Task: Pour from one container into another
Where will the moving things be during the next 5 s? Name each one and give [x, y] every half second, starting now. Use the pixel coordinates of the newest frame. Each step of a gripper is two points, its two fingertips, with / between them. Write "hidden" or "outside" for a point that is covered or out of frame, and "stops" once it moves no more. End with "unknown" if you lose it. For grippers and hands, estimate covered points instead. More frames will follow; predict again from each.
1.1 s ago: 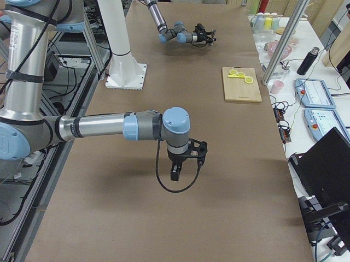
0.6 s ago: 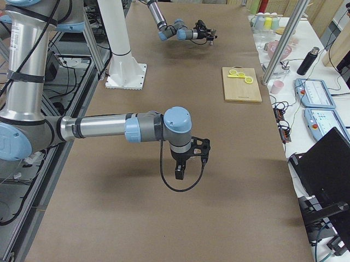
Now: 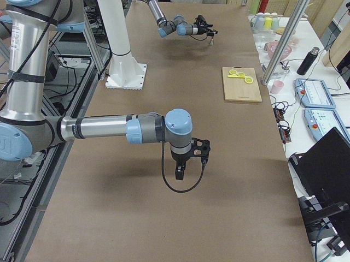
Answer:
robot's left gripper: [212, 27]/[217, 33] [214, 23]/[218, 29] [213, 23]/[215, 30] [210, 28]/[209, 36] [206, 35]/[203, 44] [208, 34]/[204, 43] [210, 31]/[205, 39] [214, 24]/[208, 30] [215, 14]/[210, 19] [212, 8]/[208, 12] [204, 5]/[202, 9]

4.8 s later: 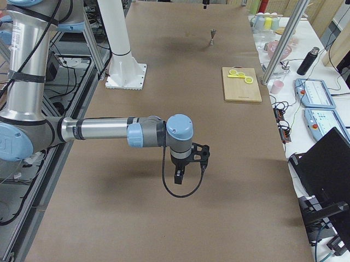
robot's left gripper: [207, 6]/[204, 10] [199, 2]/[197, 7] outside/[191, 1] outside stops

